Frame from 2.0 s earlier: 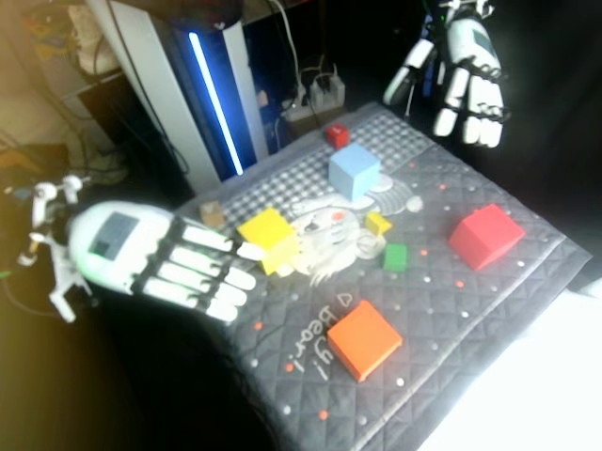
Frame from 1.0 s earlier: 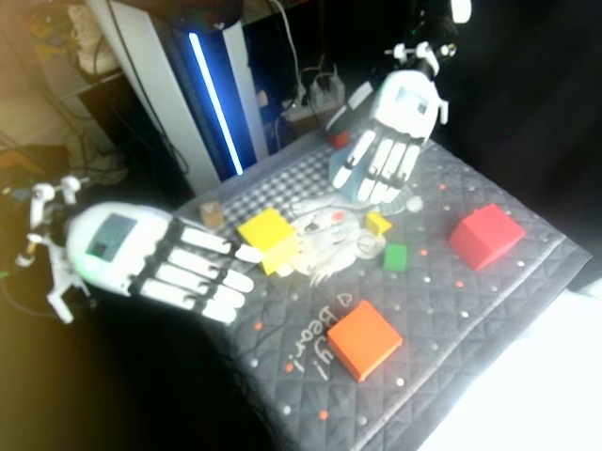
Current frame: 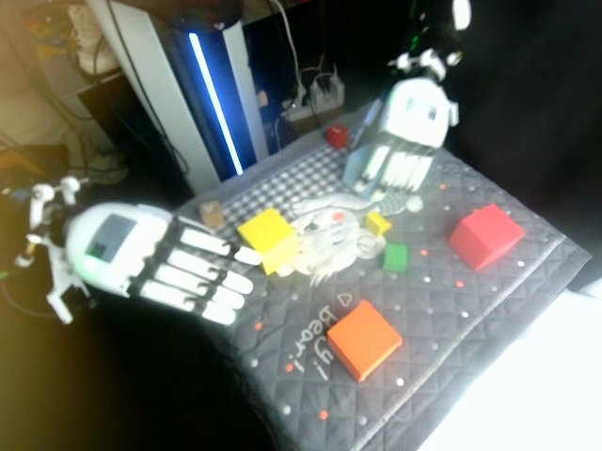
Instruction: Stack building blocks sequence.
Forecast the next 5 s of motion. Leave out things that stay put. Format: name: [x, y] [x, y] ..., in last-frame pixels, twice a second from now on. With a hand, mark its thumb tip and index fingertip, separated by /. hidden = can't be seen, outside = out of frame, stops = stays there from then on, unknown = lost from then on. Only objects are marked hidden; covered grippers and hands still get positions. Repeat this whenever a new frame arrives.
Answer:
light blue cube: [369, 170] [437, 178] [505, 185] [511, 197] [505, 207] [506, 210] stops
left robot hand: [193, 241]/[262, 260] [192, 242]/[261, 262] [192, 242]/[260, 264] [195, 242]/[262, 262] [195, 242]/[262, 263] [195, 242]/[263, 263] [195, 242]/[263, 262] [195, 242]/[263, 262] [207, 229]/[277, 233] [235, 218]/[304, 209] [249, 227]/[316, 220]
right robot hand: [350, 150]/[358, 191] [409, 161]/[440, 204] [468, 171]/[521, 217] [474, 184]/[526, 227] [469, 193]/[518, 236] [468, 196]/[522, 242] [463, 193]/[536, 241] [455, 181]/[564, 228] [414, 133]/[518, 152] [384, 108]/[465, 114] [383, 111]/[458, 122]

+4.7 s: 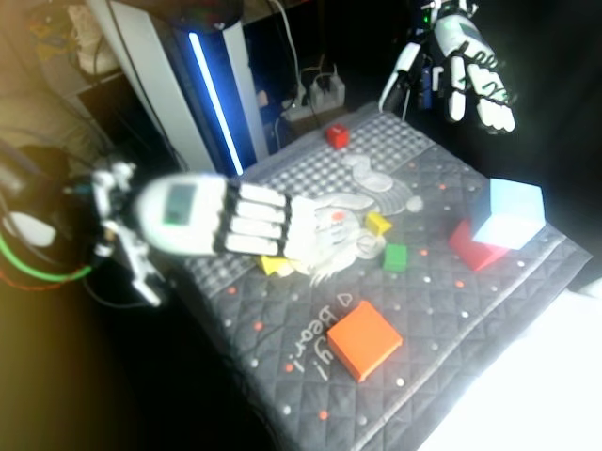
large yellow cube: [269, 241] [269, 241] [271, 242] [292, 258] [325, 285] [358, 311] [366, 318] [368, 320] stops
left robot hand: [248, 217]/[315, 207] [248, 229]/[315, 225] [249, 232]/[311, 232] [270, 247]/[334, 253] [302, 270]/[376, 286] [335, 292]/[418, 318] [342, 295]/[437, 315] [342, 292]/[450, 304] [342, 290]/[464, 293] [342, 291]/[455, 296] [342, 293]/[441, 304]
right robot hand: [381, 110]/[455, 120] [383, 110]/[461, 123] [386, 110]/[466, 126] [387, 111]/[465, 129] [385, 113]/[461, 132] stops

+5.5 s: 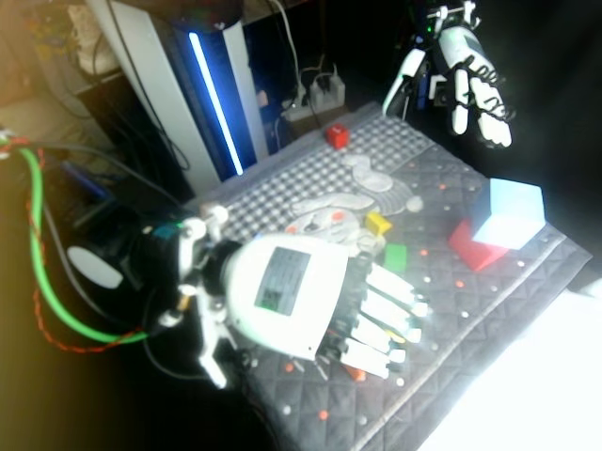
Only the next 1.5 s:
left robot hand: [342, 295]/[427, 311] [342, 292]/[447, 300] [342, 289]/[467, 289] [263, 241]/[357, 222]
right robot hand: [385, 116]/[459, 133] [384, 115]/[459, 134] [383, 115]/[459, 134] [395, 98]/[516, 111]

